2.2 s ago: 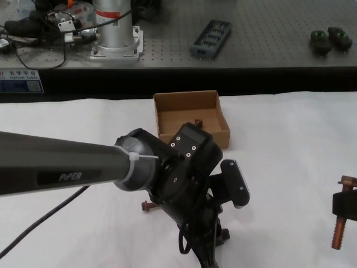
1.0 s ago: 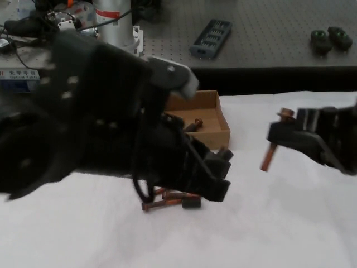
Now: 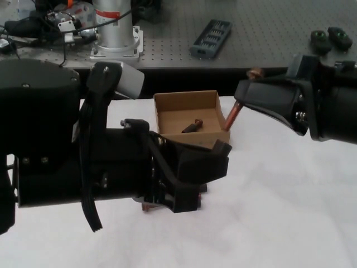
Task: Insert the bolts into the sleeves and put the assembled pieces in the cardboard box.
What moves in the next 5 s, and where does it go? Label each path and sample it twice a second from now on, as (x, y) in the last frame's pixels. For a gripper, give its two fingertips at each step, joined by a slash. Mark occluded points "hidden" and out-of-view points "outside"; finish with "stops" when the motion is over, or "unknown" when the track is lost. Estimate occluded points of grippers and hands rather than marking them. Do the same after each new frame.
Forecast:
copper bolt: (242, 99) (233, 103) (231, 104) (233, 103) (233, 104) (232, 104) (230, 103) (229, 105) (229, 107) (228, 105) (223, 100)
black sleeve: (218, 153) (206, 145) (204, 143) (205, 151) (208, 150) (212, 144) (215, 135) (217, 130) (219, 127) (218, 122) (218, 110)
left gripper: (226, 166)/(218, 156) (215, 157)/(207, 147) (213, 155)/(204, 145) (214, 162)/(205, 152) (216, 162)/(208, 152) (220, 156)/(211, 146) (223, 147)/(214, 137) (226, 142)/(216, 132) (227, 140)/(217, 130) (227, 134)/(217, 124) (226, 123)/(216, 114)
right gripper: (237, 93)/(243, 89) (228, 96)/(234, 92) (226, 98)/(232, 93) (227, 97)/(233, 92) (227, 97)/(233, 93) (226, 97)/(232, 93) (224, 97)/(231, 92) (223, 99)/(229, 94) (223, 103)/(230, 97) (222, 101)/(230, 94) (221, 90)/(231, 86)

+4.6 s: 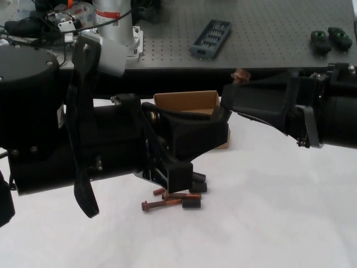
copper bolt: (228, 103) (221, 100) (211, 102) (205, 97) (199, 91) (191, 102) (182, 119) (173, 122) (169, 124) stops
black sleeve: (218, 120) (219, 107) (215, 87) (209, 86) (204, 85) (195, 97) (185, 113) (175, 118) (171, 120) stops
bolt with black sleeve: hidden hidden hidden hidden (190, 129) (190, 129) (192, 131) (197, 135) stops
left gripper: (227, 132)/(217, 122) (226, 121)/(216, 112) (223, 102)/(212, 90) (217, 98)/(206, 87) (210, 95)/(200, 84) (200, 102)/(192, 95) (193, 110)/(183, 104) (191, 98)/(176, 92) (167, 115)/(152, 109) (129, 152)/(117, 145) (90, 188)/(83, 182)
right gripper: (221, 99)/(229, 92) (221, 88)/(231, 85) (215, 97)/(227, 92) (258, 165)/(266, 157) (300, 233)/(305, 223) (300, 235)/(305, 225) (293, 231)/(298, 222) (291, 232)/(296, 223) (300, 236)/(304, 227) (315, 242)/(320, 233) (331, 249)/(335, 239)

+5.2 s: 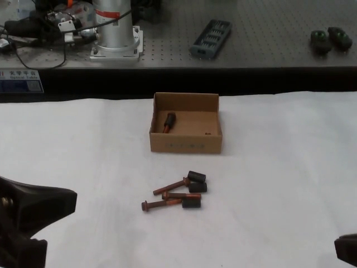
black sleeve: (191, 203) (191, 203) (191, 203) (191, 203) hidden (191, 203) (191, 203) (192, 206) (206, 203) (233, 195) (287, 216)
left gripper: (74, 203)/(69, 197) (74, 204)/(69, 197) (74, 204)/(69, 197) (74, 204)/(69, 197) (74, 204)/(69, 197) (74, 204)/(69, 197) (74, 204)/(69, 197) (73, 202)/(67, 195) (73, 202)/(67, 195) (89, 207)/(84, 200) (102, 208)/(109, 195)
right gripper: (337, 251)/(341, 242) (266, 223)/(273, 210) (217, 199)/(218, 179) (195, 195)/(189, 169) (182, 209)/(181, 184) (187, 216)/(186, 195) (189, 217)/(187, 197) (189, 215)/(189, 199) (202, 210)/(204, 196) (231, 205)/(233, 190) (281, 231)/(286, 212)

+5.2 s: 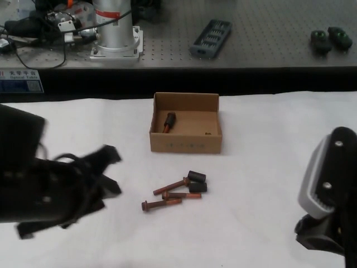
black sleeve: (307, 227) (319, 237) (320, 240) (321, 240) (321, 241) (321, 244) (320, 244) (320, 245) (320, 243) (314, 232) (306, 218)
copper bolt: (161, 204) (161, 204) (161, 204) (161, 204) (161, 204) (161, 204) (162, 201) (162, 198) (152, 202) (139, 225) (137, 250)
copper bolt: (172, 186) (172, 186) (172, 186) (172, 186) (172, 186) (171, 185) (169, 181) (167, 177) stops
copper bolt: (181, 196) (181, 196) (181, 196) (181, 196) (181, 196) (181, 195) (182, 192) (182, 188) stops
left gripper: (103, 205)/(119, 190) (134, 214)/(167, 193) (126, 213)/(154, 208) (156, 206)/(166, 188) (163, 212)/(165, 194) (158, 214)/(159, 198) (157, 210)/(157, 196) (157, 206)/(155, 194) (144, 210)/(145, 197) (126, 231)/(134, 218) (121, 251)/(136, 241)
right gripper: (301, 243)/(306, 223) (313, 256)/(317, 236) (315, 258)/(319, 237) (315, 258)/(319, 238) (315, 259)/(319, 239) (315, 262)/(319, 241) (314, 263)/(319, 242) (314, 263)/(319, 243) (314, 261)/(318, 241) (309, 250)/(313, 230) (300, 237)/(304, 216)

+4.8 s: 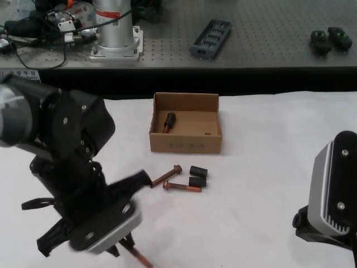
black sleeve: (306, 219) (305, 217) (305, 216) (305, 216) (305, 216) (307, 219) (308, 221) (308, 221) (309, 222) (311, 228) (309, 224)
copper bolt: (134, 252) (141, 247) (147, 243) (148, 241) (148, 241) (148, 241) (148, 241) (148, 241) (148, 241) (146, 242) (146, 233)
left gripper: (116, 254)/(132, 243) (128, 246)/(142, 238) (136, 239)/(151, 233) (128, 237)/(156, 226) (124, 216)/(145, 195) (118, 215)/(143, 201) (109, 236)/(150, 221) (116, 246)/(157, 226) (125, 251)/(161, 233) (129, 248)/(155, 234) (133, 235)/(153, 226)
right gripper: (301, 237)/(305, 217) (300, 236)/(304, 215) (299, 234)/(303, 213) (299, 234)/(303, 213) (299, 234)/(303, 213) (301, 238)/(305, 217) (302, 240)/(306, 219) (302, 240)/(306, 219) (303, 241)/(307, 220) (306, 246)/(310, 226) (303, 243)/(308, 222)

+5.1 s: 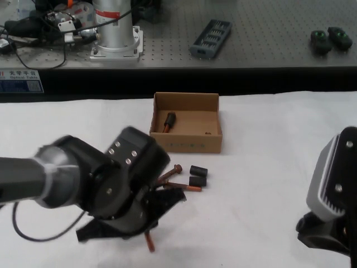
black sleeve: (309, 223) (252, 183) (226, 167) (199, 150) (172, 134) (178, 120) (178, 114) (175, 109) (176, 102) (177, 110) (177, 113)
copper bolt: (146, 231) (173, 125) (174, 104) (175, 84) (176, 64) (175, 63) (175, 62) (174, 59) (174, 57) (175, 57) (177, 58)
left gripper: (134, 232)/(152, 224) (163, 128)/(176, 116) (171, 103)/(177, 94) (179, 78)/(177, 71) (186, 52)/(178, 49) (185, 50)/(177, 46) (184, 48)/(176, 44) (183, 45)/(175, 42) stops
right gripper: (303, 242)/(307, 221) (244, 193)/(249, 179) (216, 173)/(222, 162) (189, 154)/(195, 145) (162, 135)/(168, 128) (168, 120)/(174, 114) (169, 114)/(175, 107) (165, 109)/(172, 102) (167, 102)/(173, 96) (168, 110)/(175, 103) (168, 113)/(175, 106)

